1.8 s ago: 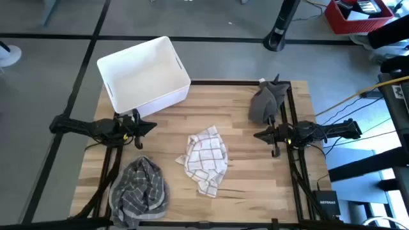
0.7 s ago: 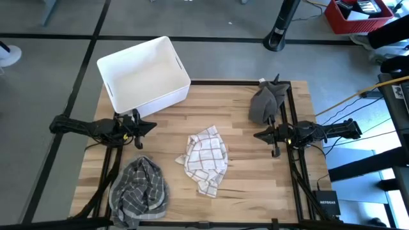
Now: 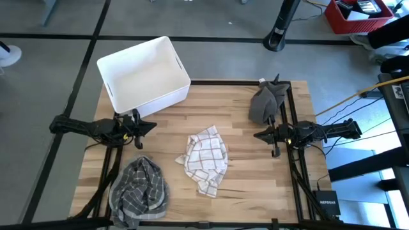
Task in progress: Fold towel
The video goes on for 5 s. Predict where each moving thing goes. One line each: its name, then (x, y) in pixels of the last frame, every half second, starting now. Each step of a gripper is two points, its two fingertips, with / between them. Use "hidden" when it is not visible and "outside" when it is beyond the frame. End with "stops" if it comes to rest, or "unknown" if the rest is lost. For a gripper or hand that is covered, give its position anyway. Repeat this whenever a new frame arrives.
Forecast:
robot's left gripper: (157, 124)/(157, 124) (157, 124)/(157, 124) (156, 122)/(156, 122) (155, 125)/(155, 125) (151, 129)/(151, 129) (182, 148)/(182, 148) (196, 168)/(195, 171) (191, 163)/(191, 168) (198, 151)/(198, 151) (206, 135)/(206, 136) (207, 137)/(207, 137)
robot's right gripper: (253, 136)/(253, 136) (253, 136)/(253, 136) (253, 136)/(253, 136) (254, 133)/(254, 133) (253, 134)/(253, 134) (254, 134)/(254, 134) (243, 140)/(243, 140) (226, 139)/(226, 139) (230, 151)/(230, 151) (230, 152)/(230, 148) (217, 160)/(218, 153)

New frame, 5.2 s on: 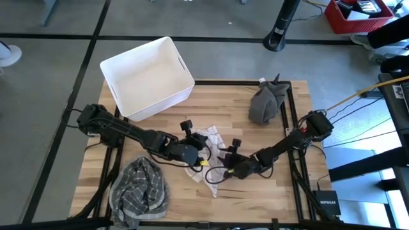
white checked towel: (206, 160) (206, 160) (206, 160) (206, 159) (208, 157) (208, 154) (208, 149) (207, 145) (207, 143) (207, 143) (209, 138)
robot's left gripper: (207, 137)/(208, 137) (208, 137)/(208, 137) (208, 138)/(208, 138) (205, 146)/(205, 149) (197, 173)/(198, 180) (204, 178)/(205, 184) (188, 156)/(189, 162) (180, 159)/(183, 165) (184, 157)/(186, 163) (185, 157)/(185, 157) (181, 154)/(181, 154)
robot's right gripper: (216, 155)/(218, 149) (213, 157)/(215, 150) (213, 155)/(214, 154) (224, 143)/(224, 143) (240, 123)/(240, 123) (240, 122)/(240, 122) (240, 122)/(240, 122) (240, 123)/(240, 123) (240, 123)/(240, 123) (240, 124)/(240, 124) (247, 122)/(247, 122)

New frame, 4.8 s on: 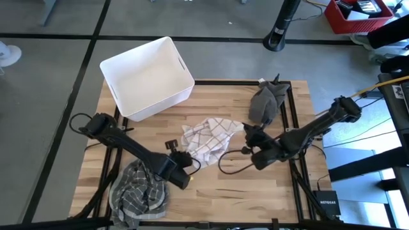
white checked towel: (208, 142) (210, 132) (210, 119) (207, 105) (207, 120) (204, 143) (200, 148) stops
robot's left gripper: (185, 155)/(185, 155) (177, 142)/(177, 142) (159, 94)/(159, 94) (152, 75)/(152, 75) (162, 115)/(162, 115) (170, 150)/(170, 150) (178, 168)/(179, 170) (167, 173)/(168, 178) (175, 169)/(176, 174) (181, 166)/(183, 171) (176, 163)/(176, 163)
robot's right gripper: (242, 124)/(242, 124) (254, 109)/(254, 109) (273, 83)/(273, 83) (292, 56)/(292, 56) (266, 93)/(266, 93) (246, 127)/(246, 127) (241, 140)/(241, 140) (240, 141)/(241, 140) (240, 141)/(240, 140) (240, 141)/(240, 141) (237, 142)/(237, 142)

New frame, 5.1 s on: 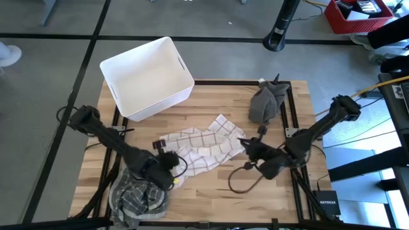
white checked towel: (201, 148) (207, 121) (211, 123) (215, 158) (215, 163) (212, 152) (209, 149) (209, 157) (211, 164) (213, 169) (215, 171)
robot's left gripper: (175, 157)/(175, 158) (160, 104)/(161, 104) (162, 96)/(162, 96) (158, 171)/(158, 171) (137, 127)/(137, 127) (140, 99)/(140, 99) (150, 99)/(150, 99) (153, 124)/(153, 124) (166, 165)/(166, 165) (173, 191)/(173, 191) (172, 207)/(172, 207)
robot's right gripper: (238, 138)/(238, 138) (269, 86)/(270, 85) (269, 77)/(269, 76) (282, 151)/(282, 151) (301, 103)/(301, 103) (284, 69)/(285, 69) (268, 83)/(268, 83) (251, 102)/(251, 102) (254, 140)/(254, 140) (261, 166)/(261, 166) (267, 174)/(267, 174)

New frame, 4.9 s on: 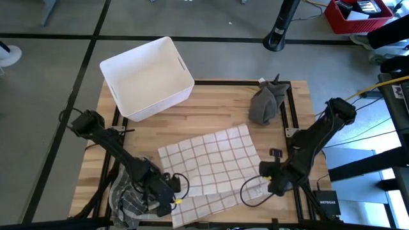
white checked towel: (214, 174) (218, 163) (223, 152) (223, 145) (220, 142) (217, 148) (213, 160) (213, 165) stops
robot's left gripper: (173, 203)/(173, 203) (170, 182)/(170, 182) (168, 115)/(169, 115) (169, 83)/(169, 83) (168, 80)/(168, 80) (162, 85)/(162, 85) (167, 134)/(167, 134) (168, 174)/(168, 174) (172, 192)/(172, 192) (172, 197)/(172, 197) (173, 199)/(173, 199)
robot's right gripper: (266, 172)/(266, 172) (257, 151)/(257, 150) (275, 94)/(275, 94) (287, 83)/(287, 83) (274, 90)/(274, 90) (265, 89)/(265, 89) (261, 121)/(261, 121) (259, 155)/(259, 155) (264, 167)/(264, 167) (265, 169)/(265, 169) (266, 171)/(266, 171)

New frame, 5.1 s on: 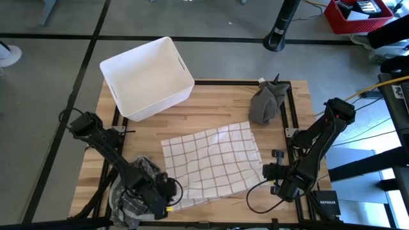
robot's left gripper: (174, 201)/(174, 201) (170, 201)/(170, 201) (166, 202)/(167, 207) (176, 178)/(177, 184) (162, 168)/(163, 173) (176, 146)/(178, 151) (165, 131)/(167, 135) (178, 139)/(179, 145) (183, 159)/(183, 167) (178, 162)/(178, 169) (178, 162)/(179, 170)
robot's right gripper: (265, 171)/(265, 171) (269, 176)/(269, 176) (271, 179)/(271, 175) (247, 177)/(247, 170) (254, 182)/(254, 176) (238, 154)/(239, 148) (244, 144)/(246, 139) (239, 147)/(240, 141) (247, 170)/(247, 162) (261, 163)/(261, 156) (251, 165)/(252, 158)

